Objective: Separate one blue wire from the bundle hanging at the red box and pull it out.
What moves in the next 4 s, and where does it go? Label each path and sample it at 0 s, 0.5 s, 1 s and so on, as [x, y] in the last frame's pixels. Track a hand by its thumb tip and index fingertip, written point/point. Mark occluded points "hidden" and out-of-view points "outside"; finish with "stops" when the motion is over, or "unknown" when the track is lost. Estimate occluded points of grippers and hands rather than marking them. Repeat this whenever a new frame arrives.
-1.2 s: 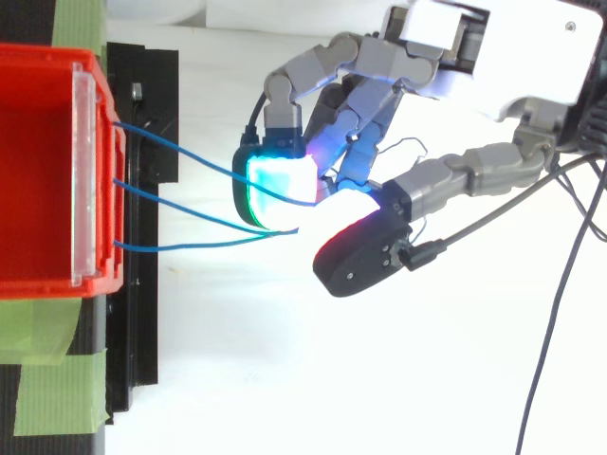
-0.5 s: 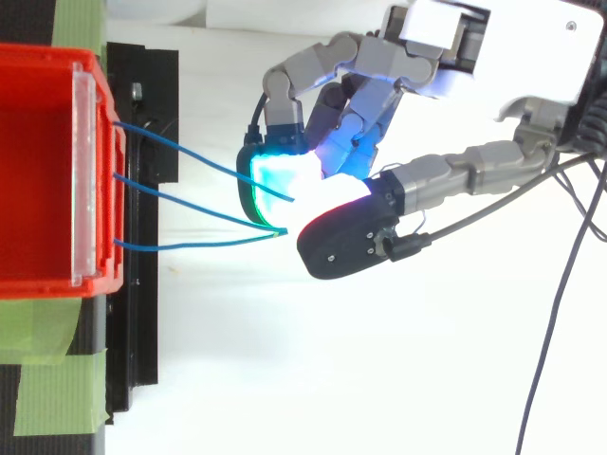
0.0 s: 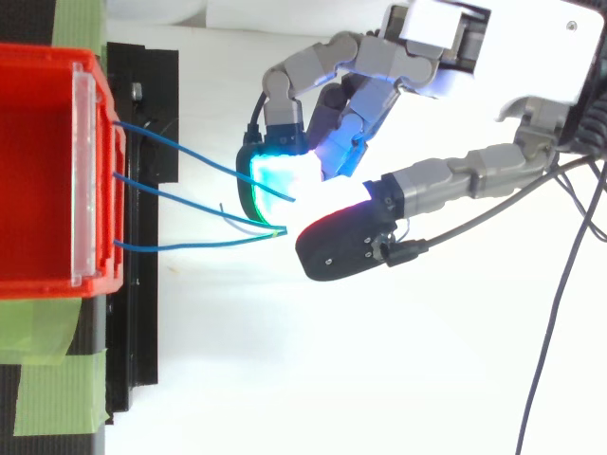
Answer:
blue wire: [266, 188] [258, 186] [250, 187] [263, 184] [290, 178] [311, 175] [310, 165] [309, 161] [309, 159]
blue wire: [233, 217] [228, 227] [217, 225] stops
blue wire: [243, 241] [233, 253] [201, 281] [188, 292] [189, 293] [177, 314] [174, 319] stops
robot hand: [297, 243]/[286, 222] [298, 245]/[283, 222] [303, 247]/[292, 227] [328, 246]/[318, 227] [366, 243]/[355, 226] [393, 241]/[382, 228] [397, 242]/[381, 227] [396, 240]/[379, 224] [396, 237]/[379, 222]

